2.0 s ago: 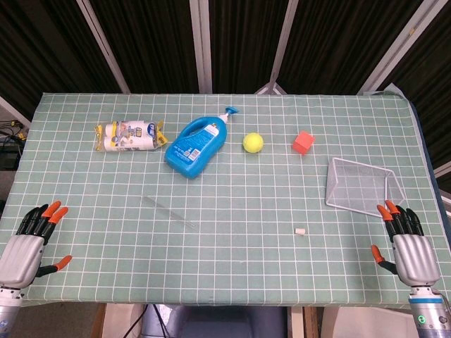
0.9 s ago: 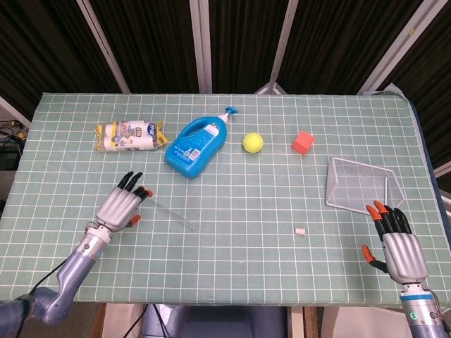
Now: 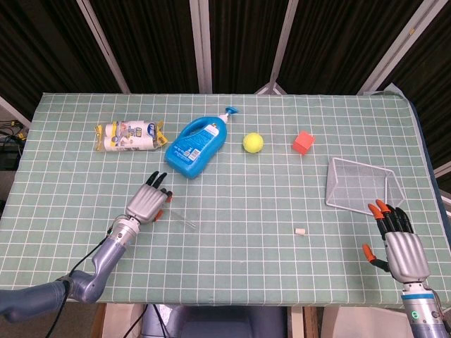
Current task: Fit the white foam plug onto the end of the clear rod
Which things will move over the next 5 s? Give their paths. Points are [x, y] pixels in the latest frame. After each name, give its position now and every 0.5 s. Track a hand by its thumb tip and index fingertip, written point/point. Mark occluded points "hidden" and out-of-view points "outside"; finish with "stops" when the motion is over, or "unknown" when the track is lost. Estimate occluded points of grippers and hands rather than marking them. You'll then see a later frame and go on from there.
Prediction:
clear rod: [169, 212] [173, 209] [179, 202] [173, 199] [169, 199] [167, 198] [164, 196] [164, 196] [164, 196] [166, 194] [185, 190]
white foam plug: [300, 232] [300, 232] [300, 232] [300, 232] [300, 232] [300, 232] [300, 232] [300, 231] [300, 230] [298, 224] [294, 196]
left robot hand: [161, 211]/[169, 200] [161, 211]/[166, 201] [168, 205]/[172, 196] [163, 204]/[165, 194] [158, 204]/[161, 194] [156, 203]/[159, 194] [154, 201]/[157, 192] [154, 201]/[156, 192] [154, 200]/[156, 191] [158, 200]/[160, 191] [180, 198]/[182, 189]
right robot hand: [364, 245]/[369, 205] [364, 246]/[369, 205] [364, 245]/[368, 205] [343, 241]/[340, 215] [315, 242]/[310, 222] [303, 240]/[299, 224] [300, 237]/[297, 225] [301, 235]/[300, 225] [301, 235]/[300, 225] [300, 228]/[298, 219] [296, 201]/[294, 191]

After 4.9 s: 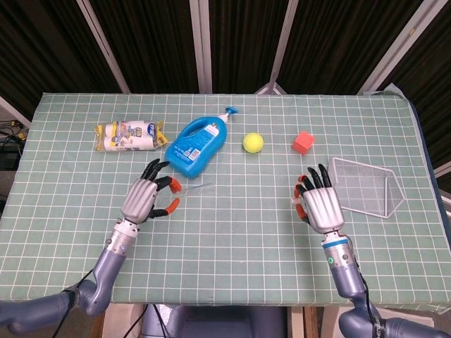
clear rod: [182, 190] [201, 186] [205, 180] [207, 177] [211, 178] [218, 179] [219, 180] [220, 180] [221, 181] stops
white foam plug: [297, 201] [281, 171] hidden hidden hidden hidden hidden hidden hidden hidden hidden
left robot hand: [178, 199]/[179, 189] [196, 193]/[197, 183] [201, 188]/[202, 178] [200, 186]/[201, 176] [204, 186]/[205, 177] [210, 188]/[211, 179] [212, 189]/[213, 179] [214, 189]/[215, 180] [215, 189]/[216, 180] [218, 189]/[219, 180] [219, 189]/[220, 180]
right robot hand: [298, 205]/[297, 195] [283, 175]/[278, 165] [268, 171]/[257, 158] [263, 173]/[252, 159] [261, 174]/[250, 161] [261, 174]/[250, 161] [262, 175]/[251, 162] [261, 177]/[250, 163] [261, 177]/[249, 165] [261, 178]/[249, 165] [262, 179]/[243, 153]

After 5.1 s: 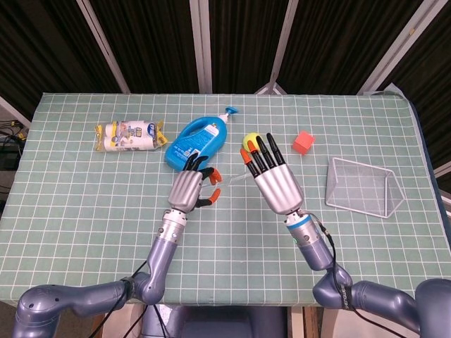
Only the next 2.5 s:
clear rod: [224, 182] [218, 187] [202, 200] [188, 207] [185, 210] [185, 210]
white foam plug: hidden [249, 180] [234, 199] [220, 208] [216, 218] [216, 218]
left robot hand: [219, 189]/[220, 180] [212, 195]/[213, 186] [195, 207]/[197, 198] [178, 212]/[182, 204] [170, 214]/[178, 197] [152, 216]/[159, 183]
right robot hand: [263, 179]/[242, 149] [278, 180]/[258, 145] [290, 177]/[271, 136] [293, 176]/[275, 136] [293, 178]/[281, 141] [311, 198]/[306, 161]

